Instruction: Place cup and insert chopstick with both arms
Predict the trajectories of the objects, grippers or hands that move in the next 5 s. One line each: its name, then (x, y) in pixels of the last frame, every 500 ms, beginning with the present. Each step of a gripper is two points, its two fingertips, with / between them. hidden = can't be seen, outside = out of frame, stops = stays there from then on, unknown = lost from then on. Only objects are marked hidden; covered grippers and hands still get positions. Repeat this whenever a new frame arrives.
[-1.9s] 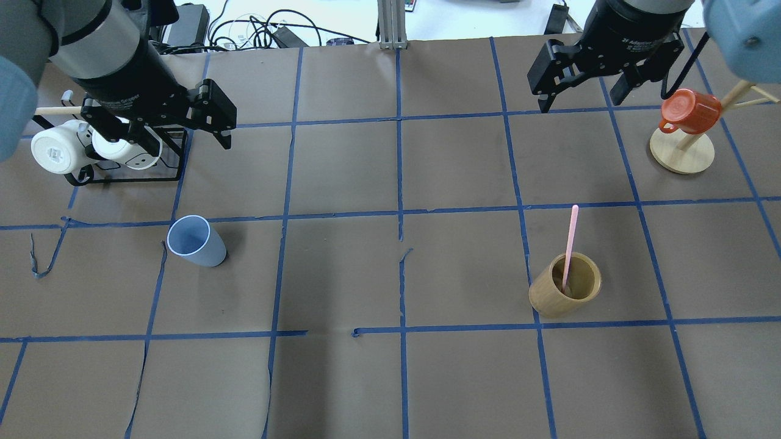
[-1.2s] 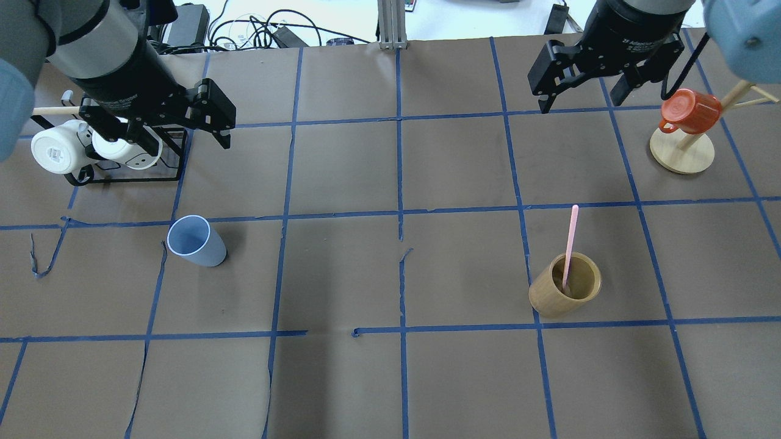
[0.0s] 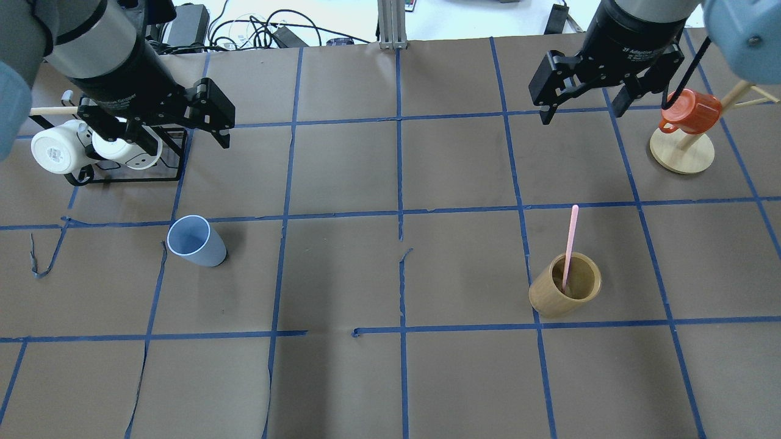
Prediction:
light blue cup: (198, 241) (198, 241) (198, 241) (198, 241) (198, 241) (203, 235) (218, 212) (321, 170) (377, 160) (388, 161) (395, 162)
pink chopstick: (569, 251) (569, 251) (569, 251) (569, 251) (569, 251) (569, 251) (569, 251) (569, 252) (572, 248) (573, 225) (580, 194)
robot's left gripper: (159, 150)/(225, 142) (162, 156)/(227, 148) (184, 205)/(239, 200) (190, 226)/(237, 227) (201, 239)/(233, 240) (214, 232)/(217, 232) (255, 191)/(257, 190) (343, 161)/(345, 161) (391, 151)/(393, 150) (405, 156)/(407, 155) (393, 151)/(417, 143)
robot's right gripper: (547, 118)/(613, 112) (548, 119)/(614, 113) (555, 156)/(619, 151) (544, 203)/(601, 199) (555, 225)/(608, 219) (560, 225)/(598, 221) (564, 226)/(591, 223) (570, 225)/(585, 223) (574, 223)/(580, 222) (575, 208)/(581, 207) (589, 147)/(596, 146)

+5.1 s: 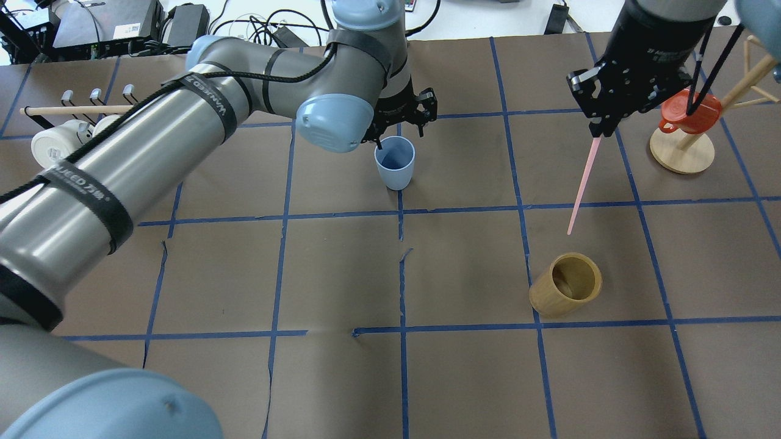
pink chopstick: (585, 182) (553, 140) (470, 90) (421, 95) (404, 126) (403, 137) (403, 148) (404, 156) (405, 161) stops
robot's left gripper: (386, 146)/(416, 136) (333, 148)/(384, 135) (257, 191)/(316, 178) (189, 158)/(254, 150) (183, 141)/(248, 139) stops
robot's right gripper: (595, 134)/(602, 133) (574, 90)/(581, 89) (480, 46)/(487, 46) (412, 60)/(417, 59) (408, 91)/(413, 91) (410, 110)/(415, 109) (405, 122)/(412, 121) (394, 113)/(420, 111) (420, 81)/(465, 76) (516, 96)/(576, 89) (545, 115)/(613, 108)

